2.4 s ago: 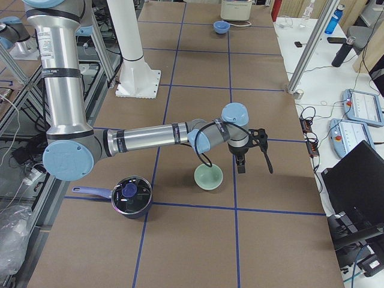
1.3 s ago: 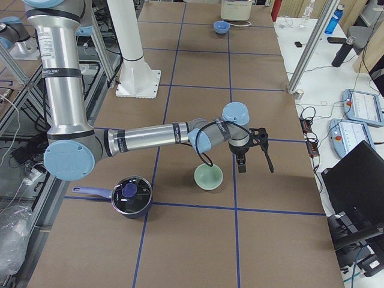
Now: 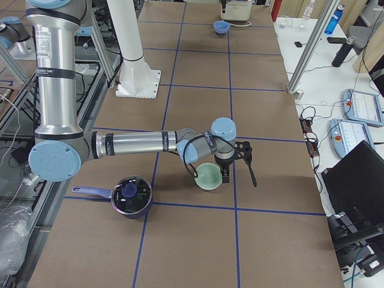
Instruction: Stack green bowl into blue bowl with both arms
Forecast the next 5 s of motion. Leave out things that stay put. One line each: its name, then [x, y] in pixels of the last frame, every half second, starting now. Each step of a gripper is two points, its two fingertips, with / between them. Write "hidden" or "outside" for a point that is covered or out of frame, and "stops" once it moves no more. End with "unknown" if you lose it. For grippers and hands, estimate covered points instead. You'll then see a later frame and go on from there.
robot's left gripper: [220, 10]/[220, 15] [220, 12]/[220, 17] [222, 15]/[222, 20] [222, 18]/[222, 23] [222, 20]/[221, 25] [222, 21]/[221, 27] [222, 22]/[221, 27] [221, 24]/[221, 28] [221, 25]/[221, 28] stops
robot's right gripper: [223, 162]/[225, 180] [213, 170]/[214, 189] [207, 179]/[208, 197] [204, 181]/[206, 200] [202, 184]/[204, 202] [202, 184]/[204, 202] [202, 183]/[204, 201] [203, 184]/[205, 200] [206, 188]/[206, 193] [207, 190]/[207, 190] [211, 185]/[211, 186]

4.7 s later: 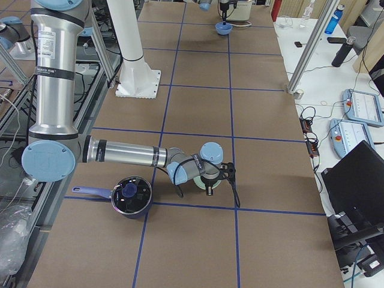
green bowl: [208, 176] [216, 165] [225, 153] [237, 132] [239, 120] [241, 109] [242, 106] [241, 102] [232, 93] [220, 82] [210, 74]
blue bowl: [224, 28] [227, 30] [230, 33] [225, 56] [218, 67] [211, 77] [208, 81] stops
robot's left gripper: [221, 27]/[221, 27] [222, 29]/[222, 29] [226, 31]/[226, 31] [221, 52]/[221, 53] [213, 67]/[213, 68] [207, 74]/[207, 75] [205, 77]/[205, 77] [203, 73]/[204, 76] [204, 54]/[205, 60] [214, 30]/[213, 35] [215, 19]/[213, 24]
robot's right gripper: [208, 188]/[208, 189] [215, 180]/[215, 181] [225, 163]/[225, 164] [237, 141]/[237, 142] [240, 124]/[239, 124] [239, 115]/[238, 116] [239, 113]/[238, 114] [238, 111]/[238, 112] [229, 98]/[229, 98] [214, 88]/[214, 89] [208, 79]/[207, 80]

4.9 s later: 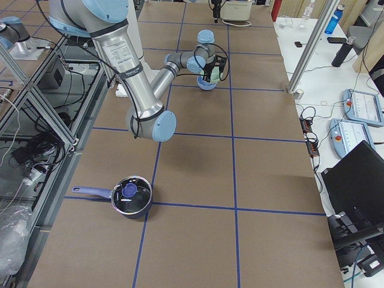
robot's left gripper: [215, 21]/[213, 26] [215, 15]/[213, 20] [216, 13]/[213, 17] [215, 12]/[213, 16] [215, 13]/[212, 16] [215, 13]/[212, 17] [215, 13]/[212, 17] [216, 9]/[214, 13] [218, 2]/[216, 6] [218, 0]/[216, 4] outside/[215, 2]
robot's right gripper: [209, 81]/[208, 82] [205, 78]/[204, 79] [204, 81]/[204, 81] [204, 81]/[204, 82] [206, 83]/[206, 83] [206, 83]/[206, 83] [211, 79]/[209, 88] [230, 81]/[228, 93] [247, 100]/[248, 114] [254, 123]/[257, 140] [247, 147]/[250, 165]

